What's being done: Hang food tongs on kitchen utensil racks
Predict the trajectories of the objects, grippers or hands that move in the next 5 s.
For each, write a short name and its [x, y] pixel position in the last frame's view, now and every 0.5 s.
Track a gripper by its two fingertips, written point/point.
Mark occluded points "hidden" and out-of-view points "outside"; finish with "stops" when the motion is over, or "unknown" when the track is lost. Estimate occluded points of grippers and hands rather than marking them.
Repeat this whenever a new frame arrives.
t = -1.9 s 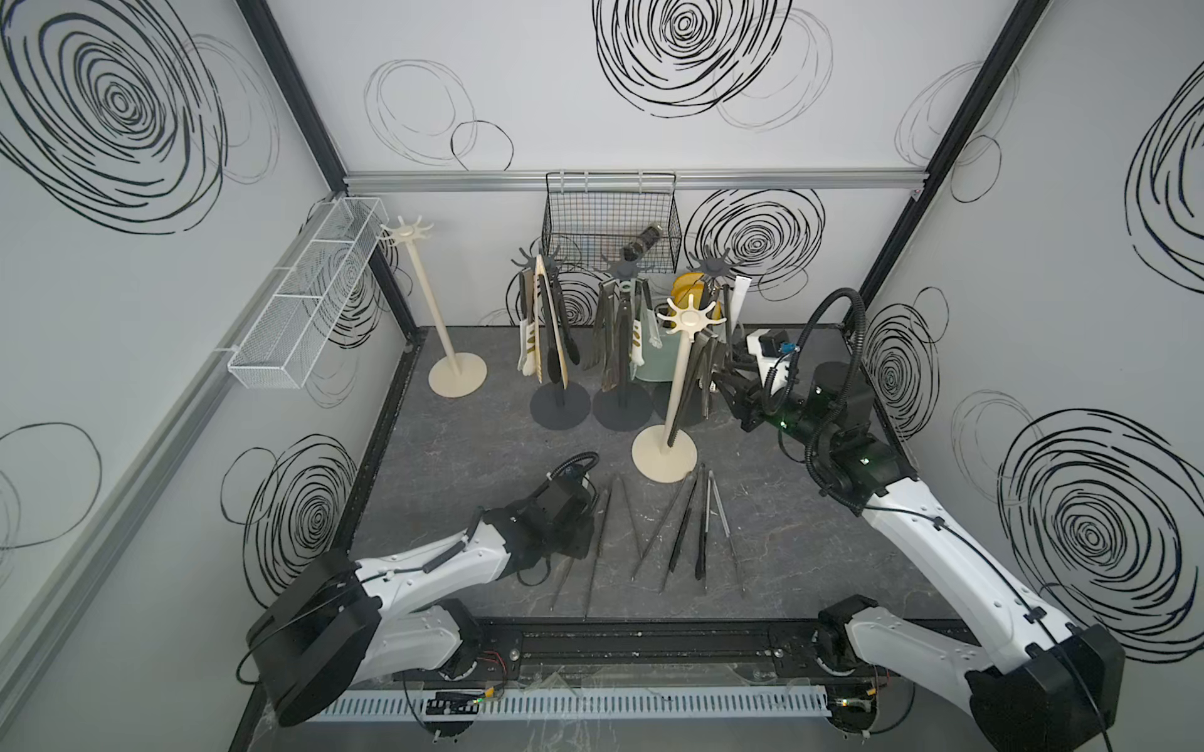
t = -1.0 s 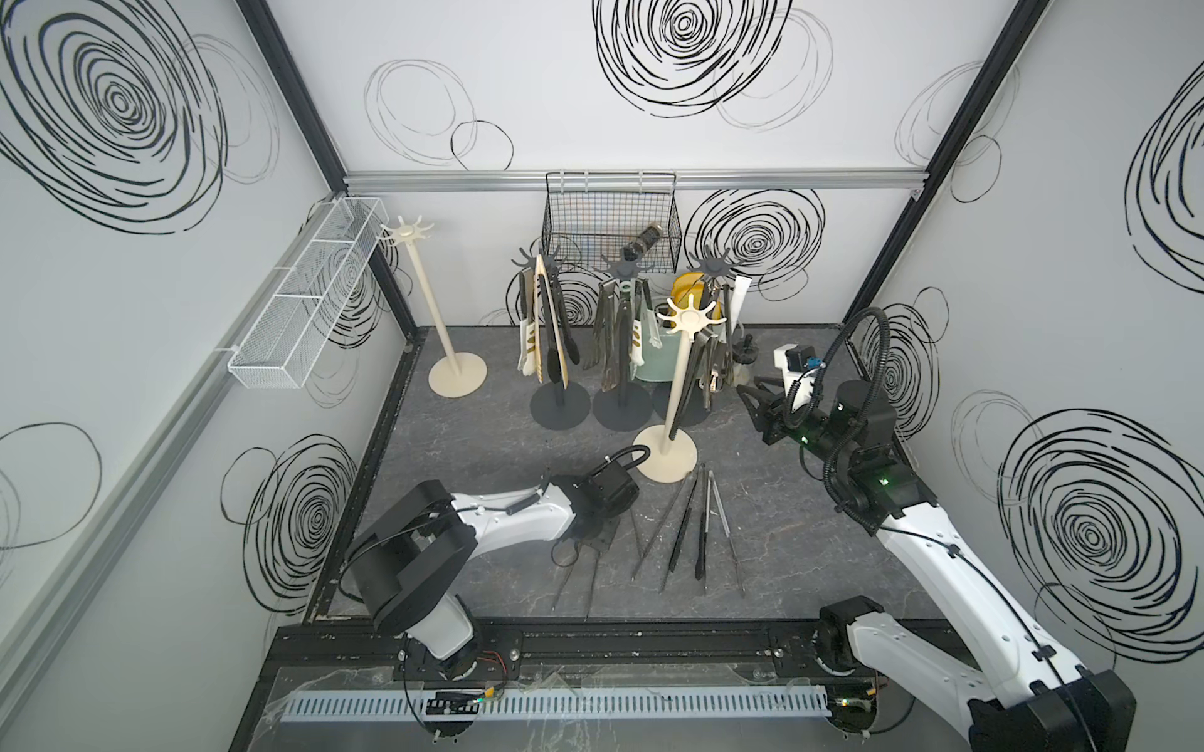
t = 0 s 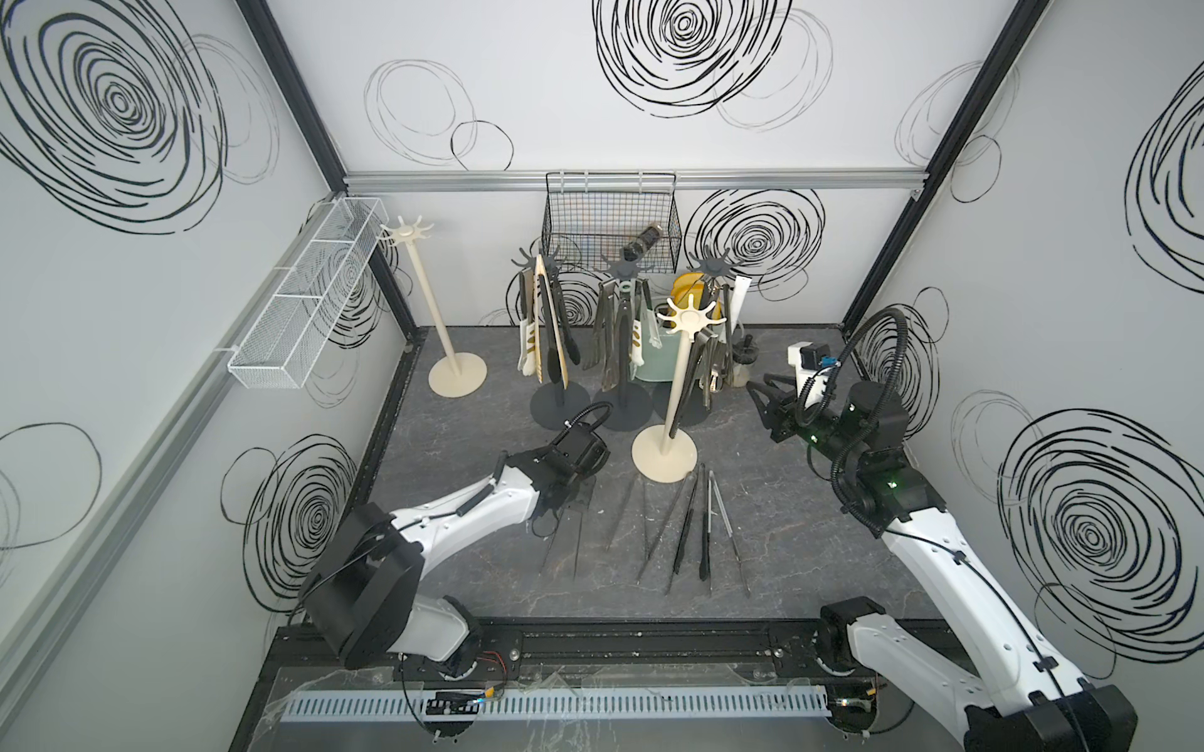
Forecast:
long dark steel tongs: [574, 508] [607, 427] [637, 393] [649, 393] [653, 395] [656, 395] [661, 387] [664, 380] stops
left gripper: [579, 474]/[593, 478] [604, 417]/[617, 422] [629, 378]/[641, 384] [642, 370]/[653, 376] [645, 376]/[656, 382] [648, 379]/[660, 384] [652, 379]/[665, 385] [644, 400]/[664, 407] [626, 415]/[645, 423] [609, 431]/[626, 439] [603, 439]/[620, 445]
right gripper: [747, 385]/[764, 374] [760, 381]/[777, 374] [765, 380]/[781, 374] [764, 380]/[781, 374] [764, 380]/[781, 374] [763, 380]/[780, 374] [762, 383]/[778, 377] [756, 398]/[773, 393] [736, 452]/[753, 447] [715, 506]/[734, 502] [711, 517]/[727, 515]

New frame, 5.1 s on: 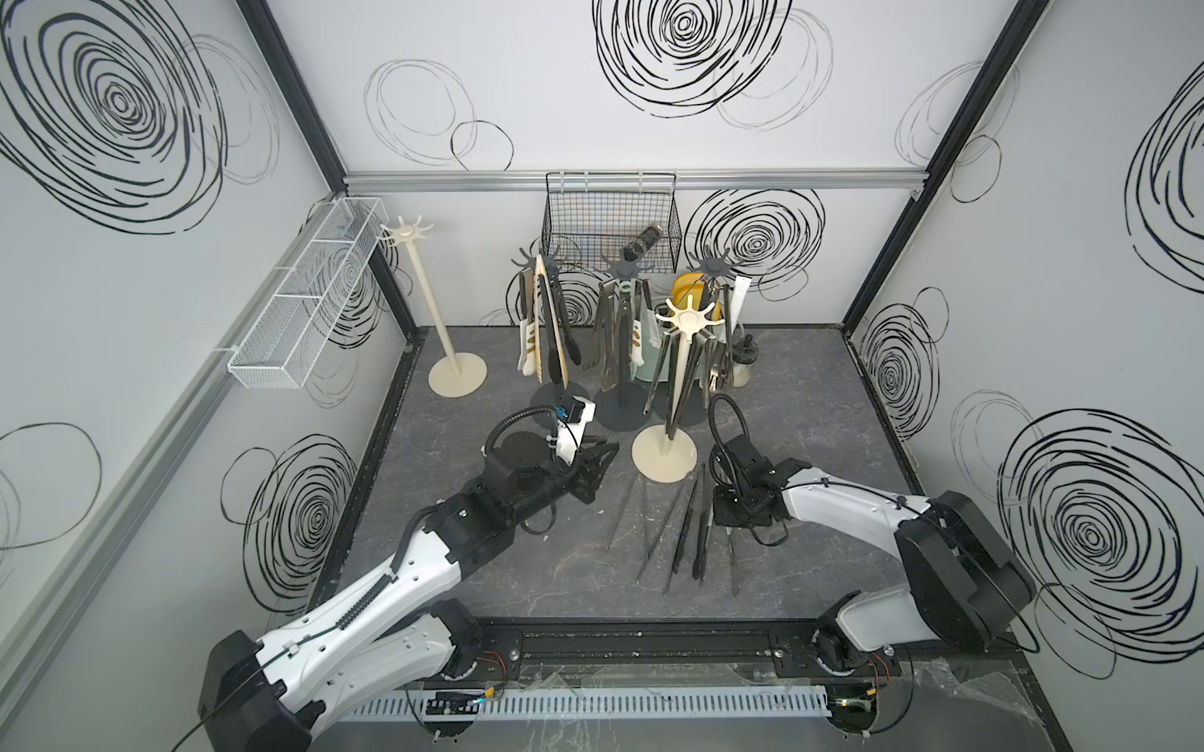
shiny silver tongs: [717, 528] [737, 515] [755, 459] [734, 435] [707, 409] [691, 385] [687, 381] stops
right gripper: [711, 517]/[726, 515] [732, 504]/[747, 504] [751, 460]/[766, 457] [732, 450]/[747, 446] [706, 432]/[719, 427] [686, 409]/[699, 405] [680, 405]/[693, 401] [674, 409]/[689, 405] stops

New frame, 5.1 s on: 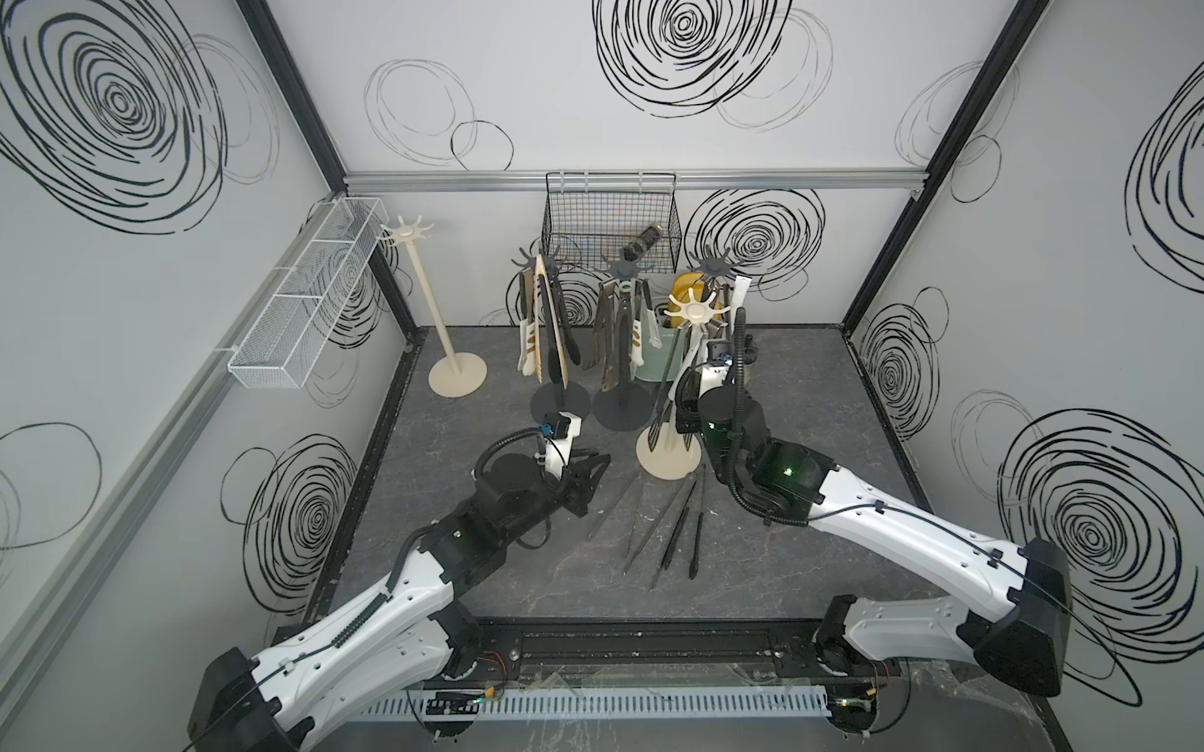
cream utensil rack: [435, 312] [435, 312] [435, 312] [435, 312] [435, 312] [435, 312] [435, 312] [435, 312] [434, 322] [442, 342] [492, 378]
left gripper: [596, 449]/[611, 457] [596, 449]/[611, 457] [596, 449]/[611, 458] [562, 437]/[582, 444] [489, 379]/[514, 382] [434, 321]/[464, 318] [429, 304]/[467, 301] [425, 292]/[454, 290] [423, 300]/[440, 298] [432, 323]/[447, 321] [485, 372]/[500, 371]
right gripper: [674, 412]/[689, 408] [670, 417]/[692, 411] [673, 427]/[699, 419] [698, 434]/[721, 423] [725, 434]/[748, 427] [742, 432]/[765, 431] [746, 431]/[768, 431] [749, 432]/[769, 431] [751, 432]/[771, 431] [754, 433]/[775, 433] [755, 439]/[781, 436]

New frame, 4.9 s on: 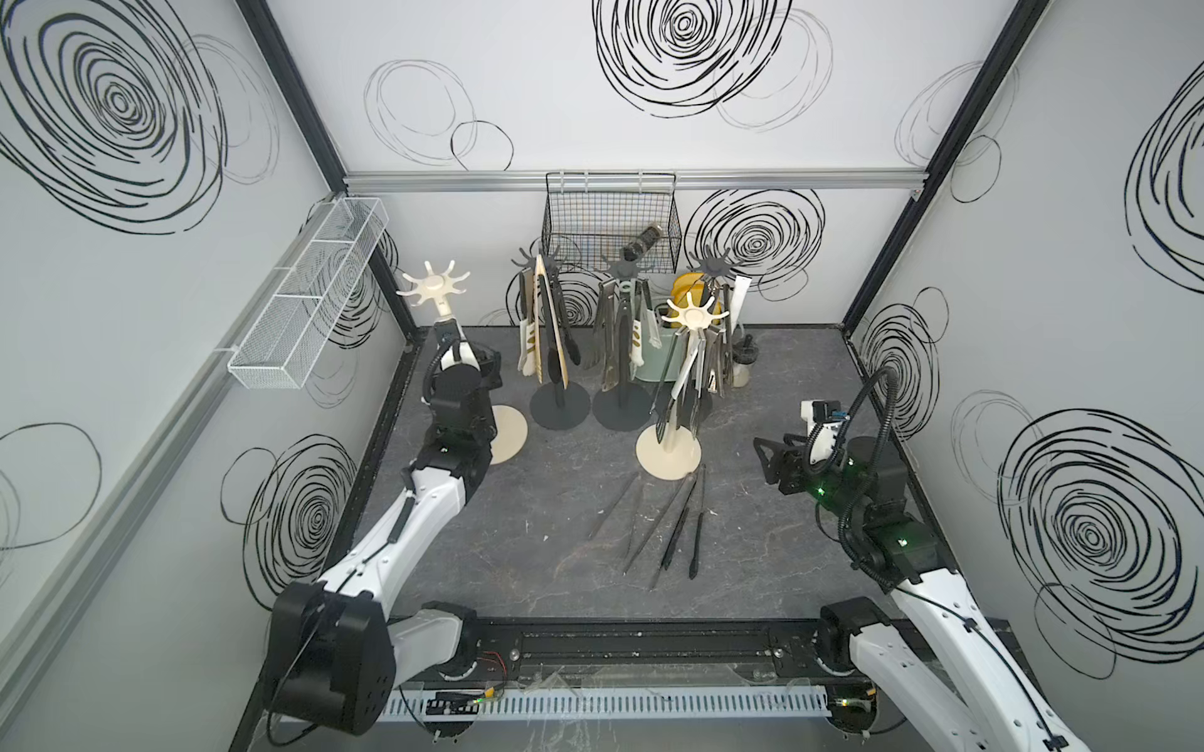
black-tipped tongs: [689, 525] [689, 525] [689, 525] [689, 525] [689, 525] [689, 525] [689, 525] [689, 525] [689, 525] [698, 526] [726, 519]
cream utensil rack: [468, 368] [557, 404] [582, 400] [594, 396] stops
left gripper: [461, 359]/[476, 357] [551, 408]/[566, 410] [577, 405]/[592, 407] [587, 402]/[602, 404] [585, 397]/[607, 400] [580, 393]/[612, 399] [570, 412]/[598, 419] [572, 434]/[596, 438] [573, 445]/[598, 448] stops
right gripper: [754, 440]/[779, 436] [758, 438]/[788, 434] [761, 438]/[791, 434] [762, 438]/[792, 434] [760, 440]/[790, 436] [754, 446]/[784, 442] [724, 476]/[749, 472] [700, 511]/[719, 504] [687, 522]/[708, 522] [689, 530]/[708, 533] [718, 525]/[733, 527]

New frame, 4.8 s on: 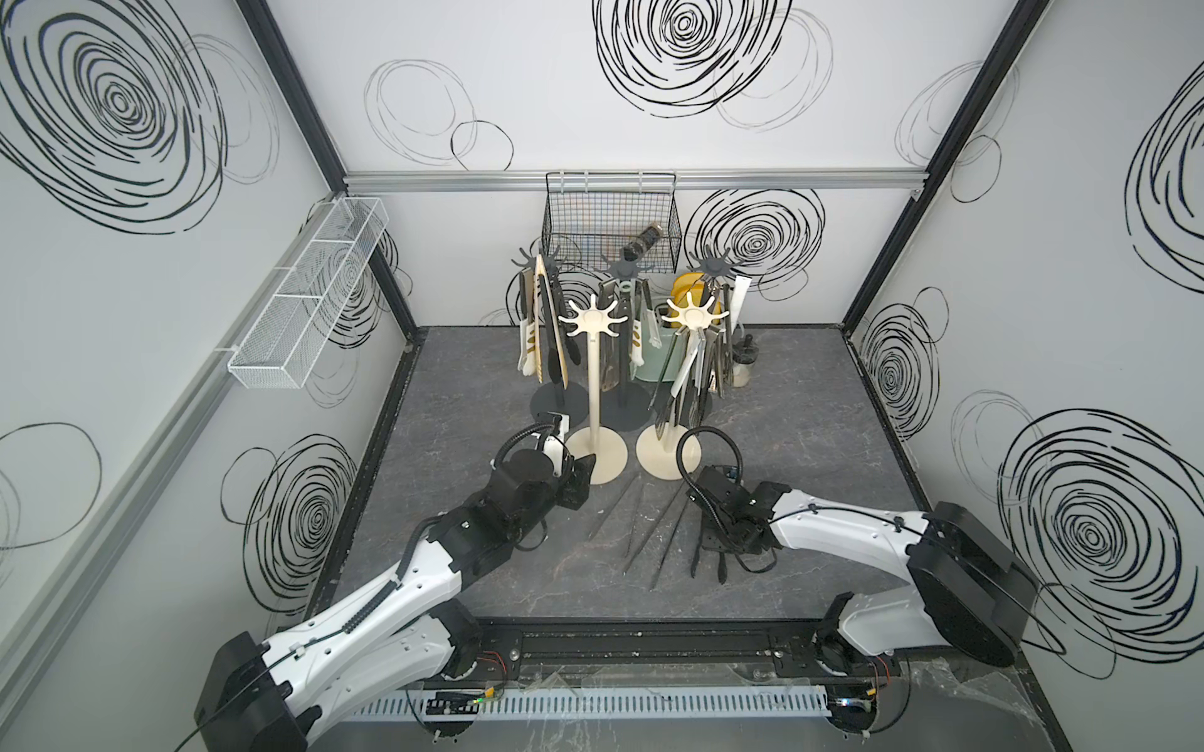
black-tipped tongs: [711, 528] [749, 504] [777, 451] [724, 424] [670, 396] [639, 384] [626, 382] [622, 386] [619, 386] stops
left gripper: [574, 451]/[598, 455] [576, 453]/[598, 457] [578, 457]/[600, 461] [578, 457]/[602, 462] [578, 457]/[605, 464] [578, 457]/[607, 464] [580, 457]/[608, 465] [581, 459]/[609, 467] [581, 461]/[609, 468] [582, 464]/[611, 472] [599, 479]/[624, 488]
right gripper: [704, 532]/[719, 534] [739, 515]/[754, 517] [771, 464]/[786, 464] [716, 433]/[731, 431] [662, 402]/[675, 397] [632, 388]/[646, 382] [622, 387]/[635, 382] [618, 396]/[631, 390] [613, 402]/[627, 394] [611, 417]/[634, 404] [631, 438]/[655, 424]

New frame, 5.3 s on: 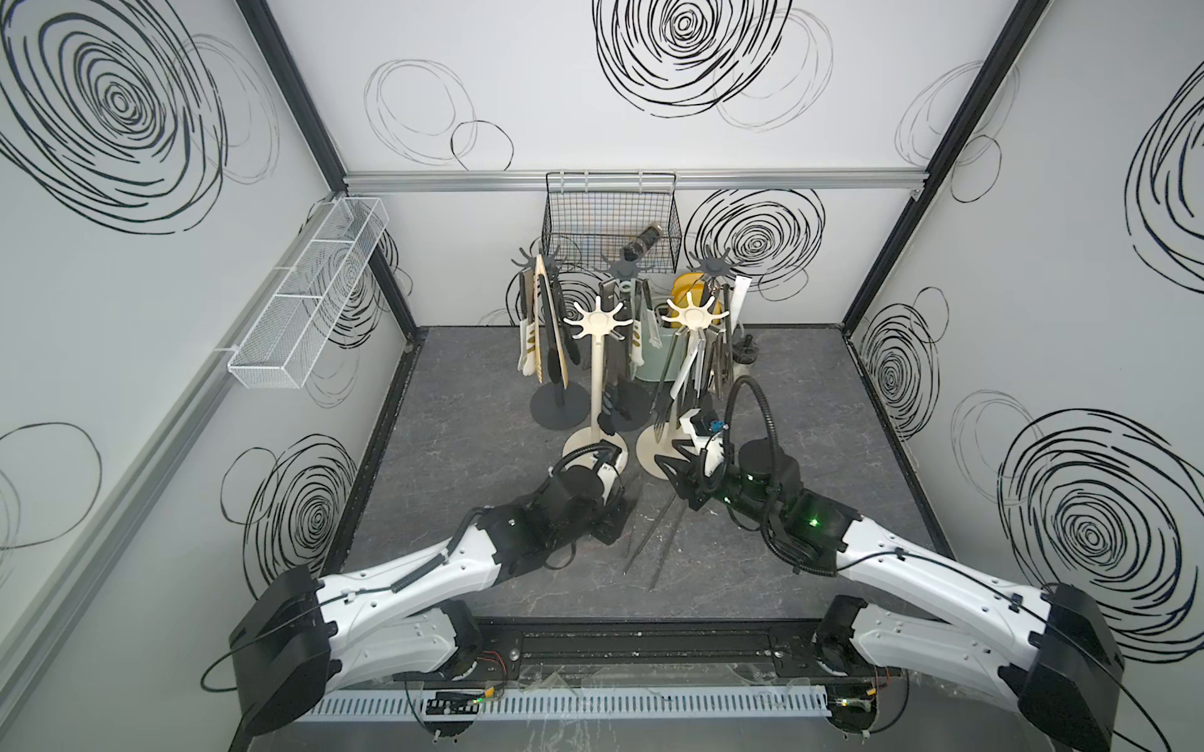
short thin steel tongs: [623, 508] [623, 508] [623, 508] [622, 510] [621, 513] [595, 486] [563, 453] [558, 395] [563, 373] [570, 369] [574, 379]
left gripper: [617, 489]/[638, 502] [660, 496]/[677, 509] [662, 502]/[677, 513] [645, 507]/[659, 517] [626, 514]/[640, 522] [593, 495]/[607, 501] [557, 470]/[570, 474] [559, 408]/[572, 412] [565, 379]/[578, 382] [570, 374]/[583, 378] [574, 387]/[588, 391]
right gripper: [653, 457]/[675, 442] [707, 468]/[732, 451] stops

